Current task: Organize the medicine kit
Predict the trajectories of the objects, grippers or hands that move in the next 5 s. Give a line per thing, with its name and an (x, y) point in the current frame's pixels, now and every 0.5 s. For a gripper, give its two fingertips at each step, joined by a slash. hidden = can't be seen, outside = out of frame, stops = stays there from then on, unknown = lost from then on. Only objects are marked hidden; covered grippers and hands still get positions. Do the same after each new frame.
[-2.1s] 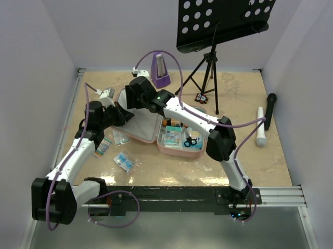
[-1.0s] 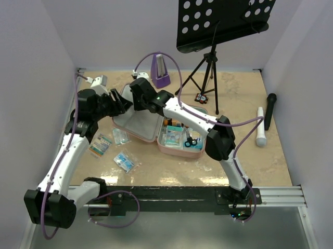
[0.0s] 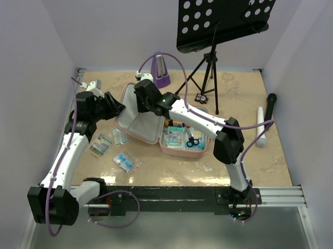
clear bag of blue wipes: (125, 162) (125, 162) (125, 162) (125, 162) (125, 162) (125, 162) (130, 163) (140, 164) (147, 169) stops
robot's left gripper: (118, 109)/(124, 106) (124, 106)/(125, 106) (123, 104)/(124, 104) (122, 105)/(123, 105) (118, 108)/(119, 108) (117, 109)/(118, 109) stops
robot's right gripper: (139, 106)/(139, 106) (135, 104)/(146, 102) (162, 116)/(171, 114) (142, 149)/(151, 143) (131, 169)/(139, 159) (123, 168)/(135, 157) (126, 167)/(133, 160) (143, 169)/(149, 165) (146, 173)/(154, 166) (146, 174)/(157, 167) (148, 173)/(152, 170)

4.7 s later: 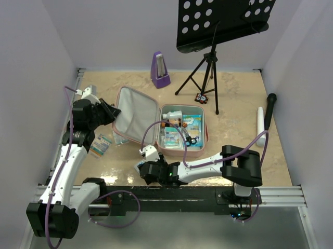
clear bag of blue wipes: (145, 169) (147, 168) (141, 160) (139, 109) (133, 98) hidden hidden hidden (128, 90) (124, 102) (125, 107)
robot's right gripper: (146, 174)/(158, 166) (150, 171)/(151, 171) (148, 166)/(148, 166) (145, 116)/(145, 116) (139, 104)/(139, 104) (136, 106)/(136, 106) (139, 107)/(139, 107) (133, 104)/(133, 104) (135, 93)/(135, 93) (128, 109)/(128, 109) (130, 111)/(130, 111)

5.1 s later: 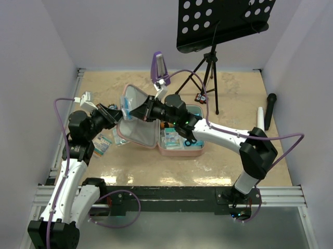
clear bag of blue wipes: (126, 107) (131, 109) (133, 110) (133, 111) (134, 111) (134, 112) (134, 113) (134, 114) (137, 116) (153, 124) (166, 133)
robot's right gripper: (131, 112)/(131, 112) (134, 113)/(134, 113) (134, 109)/(141, 109) (134, 100)/(135, 100) (131, 109)/(131, 109) (134, 111)/(136, 111) (132, 107)/(138, 105) (128, 109)/(132, 108) (121, 106)/(125, 105) (133, 104)/(141, 102) (153, 114)/(162, 112)

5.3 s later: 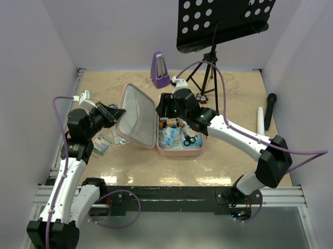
clear bag of blue wipes: (170, 137) (170, 138) (169, 138) (169, 138) (169, 138) (169, 138) (171, 138) (171, 138) (170, 137) (170, 135) (168, 124)
robot's right gripper: (157, 109)/(167, 108) (169, 125)/(177, 123) (169, 133)/(179, 131) (169, 136)/(176, 134) (172, 135)/(172, 135) (173, 131)/(173, 131) (174, 127)/(181, 126) (172, 136)/(180, 134) (174, 136)/(177, 136) (175, 135)/(175, 135) (174, 122)/(174, 122)

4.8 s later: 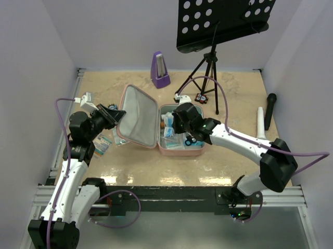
clear bag of blue wipes: (169, 127) (167, 117) (152, 97) (139, 103) (148, 105) (185, 121) (188, 126) (189, 131) stops
robot's right gripper: (173, 125)/(173, 125) (171, 113)/(171, 113) (156, 94)/(156, 94) (142, 98)/(142, 98) (152, 100)/(152, 100) (188, 112)/(188, 112) (189, 118)/(189, 118) (191, 122)/(194, 121) (174, 109)/(187, 107) (136, 103)/(151, 100) (133, 112)/(144, 109)

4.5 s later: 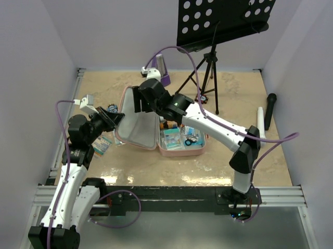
pink medicine kit case: (161, 123) (161, 123) (161, 123) (161, 123) (160, 123) (150, 122) (148, 122) (150, 122) stops
clear bag of blue wipes: (190, 133) (190, 133) (190, 133) (190, 133) (190, 133) (176, 133) (170, 132) (171, 132) (172, 132) (173, 130) (174, 125)
robot's left gripper: (122, 114)/(123, 114) (122, 114)/(123, 114) (122, 114)/(123, 114) (122, 113)/(123, 113) (121, 113)/(122, 113) (115, 107)/(116, 107) (120, 105)/(121, 105) (124, 106)/(125, 106) stops
robot's right gripper: (135, 104)/(150, 101) (133, 112)/(144, 109) (142, 111)/(144, 110) (144, 109)/(144, 109) (142, 106)/(149, 104) (155, 108)/(163, 106) (167, 126)/(174, 123) (168, 124)/(178, 122) (170, 129)/(179, 127) (172, 129)/(177, 128) (176, 128)/(176, 128)

